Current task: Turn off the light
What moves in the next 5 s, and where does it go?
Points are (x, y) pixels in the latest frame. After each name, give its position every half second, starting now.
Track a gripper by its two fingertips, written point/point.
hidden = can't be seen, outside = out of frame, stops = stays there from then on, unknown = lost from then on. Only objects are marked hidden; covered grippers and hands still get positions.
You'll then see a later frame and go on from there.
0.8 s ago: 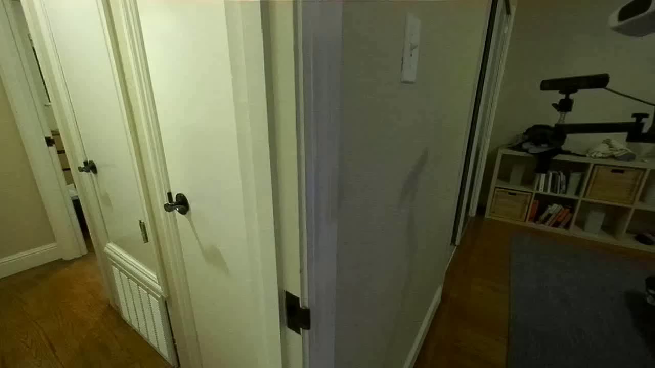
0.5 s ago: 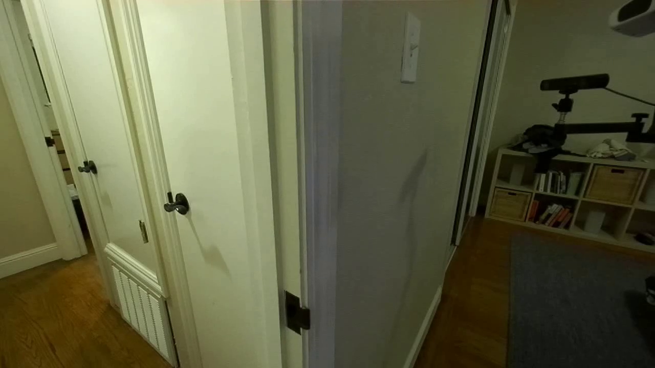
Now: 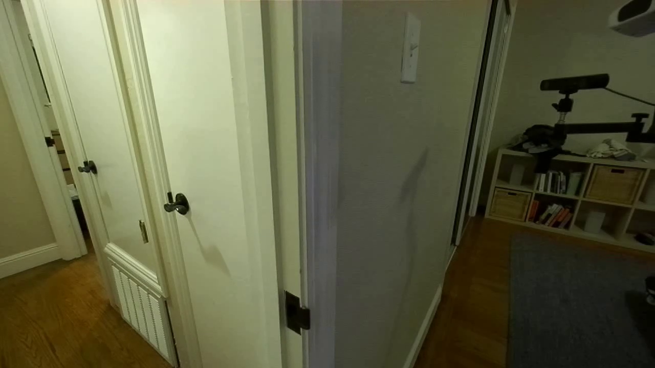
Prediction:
gripper: outside outside (583, 159)/(608, 160) (511, 140)/(513, 143) (490, 130)/(487, 132) (481, 128)/(476, 131) (448, 104)/(439, 106) (436, 80)/(429, 81) (431, 61)/(431, 61) (426, 45)/(425, 45) (421, 20)/(420, 20)

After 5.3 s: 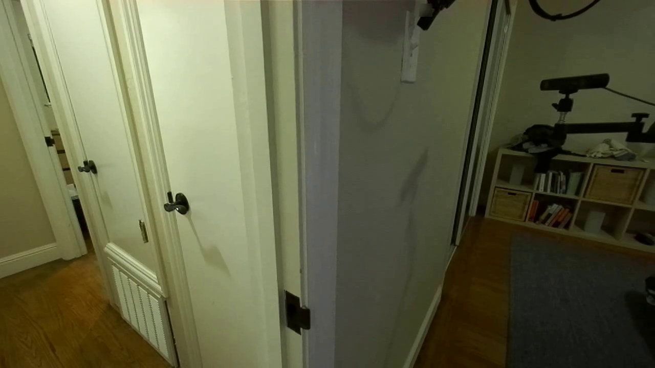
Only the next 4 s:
gripper: (422, 27)/(421, 27) (428, 53)/(427, 54) (426, 51)/(425, 51) (419, 41)/(418, 41) (417, 40)/(416, 40) (419, 56)/(418, 56) (427, 66)/(426, 66) (447, 107)/(447, 107) (469, 148)/(468, 148)

